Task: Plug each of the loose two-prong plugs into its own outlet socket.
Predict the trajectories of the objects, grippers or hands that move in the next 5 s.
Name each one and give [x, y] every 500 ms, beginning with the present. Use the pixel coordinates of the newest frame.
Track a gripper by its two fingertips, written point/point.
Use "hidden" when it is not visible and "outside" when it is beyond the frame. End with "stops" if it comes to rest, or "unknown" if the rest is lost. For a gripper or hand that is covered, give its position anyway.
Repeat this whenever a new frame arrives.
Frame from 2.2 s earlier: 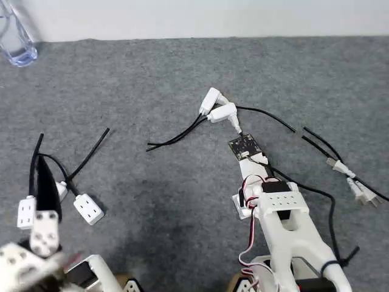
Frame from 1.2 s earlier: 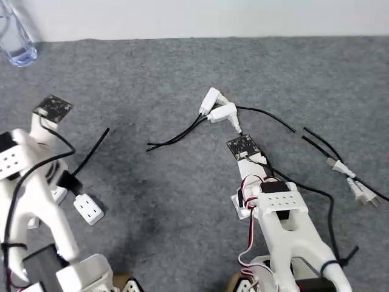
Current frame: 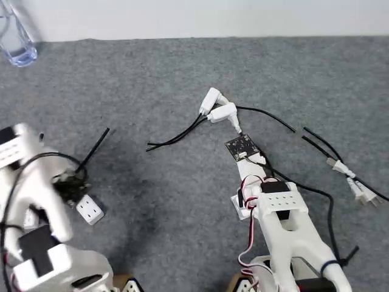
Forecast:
white outlet socket with black cord: [81, 200] hidden hidden hidden hidden hidden hidden hidden [181, 209] stops
left gripper: [56, 192]/[49, 218] [63, 191]/[54, 211] [69, 191]/[60, 205] [76, 190]/[66, 198] [106, 193]/[99, 200] [135, 196]/[133, 201] [165, 199]/[167, 203] [177, 208]/[178, 212] [176, 206]/[181, 217] [175, 198]/[200, 229] [137, 181]/[181, 193]
right gripper: [255, 190]/[250, 192] [255, 190]/[250, 192] [255, 190]/[250, 192] [255, 190]/[250, 192] [259, 190]/[254, 191] [263, 189]/[258, 190] [266, 188]/[261, 189] [268, 187]/[263, 188] [273, 187]/[268, 187] [277, 188]/[272, 188] [277, 193]/[272, 193]

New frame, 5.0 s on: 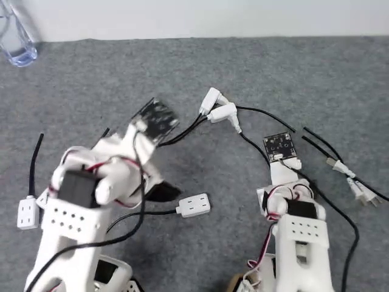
white outlet socket with black cord: [183, 208] [183, 208] [183, 208] [183, 208] [183, 208] [183, 208] [183, 208] [183, 208] [185, 206] [189, 201] [187, 197]
left gripper: [137, 181]/[181, 193] [150, 204]/[184, 225] [161, 211]/[191, 232] [161, 205]/[188, 226] [158, 199]/[182, 221] [156, 192]/[175, 215] [166, 204]/[184, 231] [172, 210]/[187, 239] [170, 199]/[181, 225] [174, 189]/[183, 210] [162, 169]/[173, 193]
right gripper: [277, 193]/[272, 193] [304, 178]/[298, 179] [327, 162]/[319, 163] [337, 154]/[328, 157] [340, 153]/[331, 157] [344, 152]/[334, 157] [345, 154]/[334, 160] [346, 156]/[336, 163] [348, 157]/[337, 165] [348, 158]/[337, 166] [353, 158]/[342, 167]

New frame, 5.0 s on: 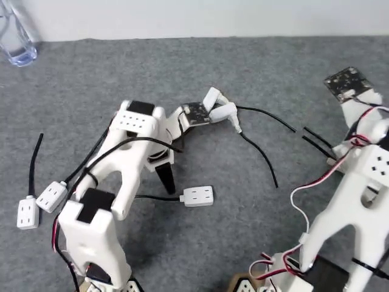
white two-prong plug with black cord: [350, 174] [350, 174] hidden [350, 174] hidden hidden [347, 178] [349, 179] [344, 183] [340, 185] [337, 185]
white two-prong plug with black cord: [347, 174] [347, 174] [347, 174] [347, 174] [347, 174] [347, 174] [343, 175] [341, 176] [339, 177] [337, 178] [335, 179]
left gripper: [162, 169]/[173, 193] [159, 166]/[191, 187] [153, 172]/[193, 184] [153, 174]/[193, 185] [156, 176]/[196, 188] [159, 178]/[199, 192] stops
right gripper: [353, 158]/[342, 167] [355, 165]/[344, 178] [353, 166]/[342, 183] [344, 162]/[332, 180] [342, 163]/[329, 180] [345, 164]/[331, 180] [347, 168]/[337, 179] [347, 171]/[340, 179] [341, 175]/[336, 182] [336, 177]/[331, 184] [334, 177]/[329, 185]

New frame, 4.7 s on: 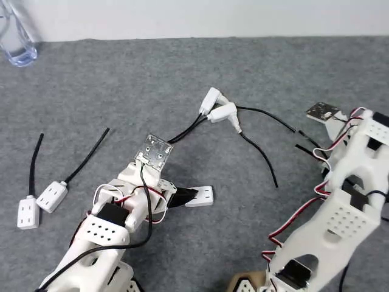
white two-prong plug with black cord: [339, 185] [336, 186] [335, 186] [333, 186] [328, 183] [328, 183] [328, 183] [328, 184] [326, 186] [322, 188] [318, 189]
white two-prong plug with black cord: [336, 178] [334, 179] [331, 180] [328, 181] stops
left gripper: [159, 178]/[199, 192] [159, 178]/[199, 192] [160, 179]/[200, 193] [161, 179]/[201, 195] [163, 181]/[201, 197] [163, 181]/[201, 197] [163, 181]/[201, 197] [163, 181]/[201, 197] [163, 181]/[201, 197] [165, 182]/[203, 199] [169, 180]/[208, 197]
right gripper: [335, 177]/[330, 184] [334, 178]/[329, 185] [331, 178]/[326, 185] [328, 178]/[324, 186] [328, 178]/[323, 186] [328, 178]/[323, 186] [325, 178]/[322, 186] [324, 179]/[321, 186] [323, 181]/[320, 188] [321, 183]/[318, 190] [314, 183]/[311, 190]

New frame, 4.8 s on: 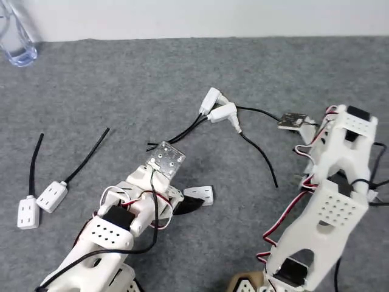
white two-prong plug with black cord: [322, 188] [312, 190] [303, 191] [301, 202] [292, 202] [292, 204] [294, 206] [301, 203] hidden hidden hidden
left gripper: [167, 183]/[205, 201] [172, 175]/[214, 191] [178, 168]/[223, 180] [196, 173]/[242, 186] [200, 175]/[245, 192] [201, 174]/[245, 191] [202, 173]/[247, 190] [202, 170]/[246, 186] [201, 170]/[245, 186] [195, 169]/[240, 182] [170, 168]/[215, 173]
right gripper: [320, 183]/[317, 190] [304, 183]/[301, 190] [289, 183]/[286, 189] [286, 195]/[283, 201] [275, 196]/[273, 202] [275, 197]/[272, 204] [277, 200]/[274, 206] [283, 200]/[280, 206] [283, 200]/[280, 206] [281, 201]/[278, 207] [277, 200]/[274, 206]

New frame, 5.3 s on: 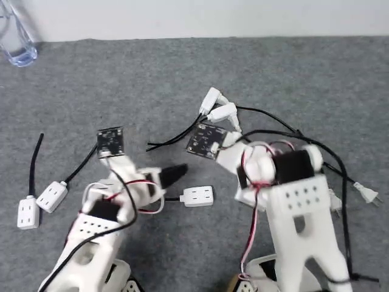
left gripper: [142, 169]/[187, 166] [95, 185]/[137, 178] [86, 188]/[127, 180] [86, 188]/[128, 180] [86, 187]/[128, 180] [86, 187]/[128, 180] [86, 187]/[128, 180] [86, 187]/[128, 180] [86, 187]/[128, 180] [86, 187]/[130, 179] [85, 188]/[136, 176]
right gripper: [273, 196]/[270, 202] [236, 184]/[235, 191] [225, 183]/[225, 189] [221, 183]/[221, 190] [219, 184]/[219, 190] [218, 185]/[218, 191] [217, 186]/[217, 193] [216, 188]/[216, 194] [211, 187]/[211, 194] [206, 187]/[207, 194] [204, 188]/[205, 195]

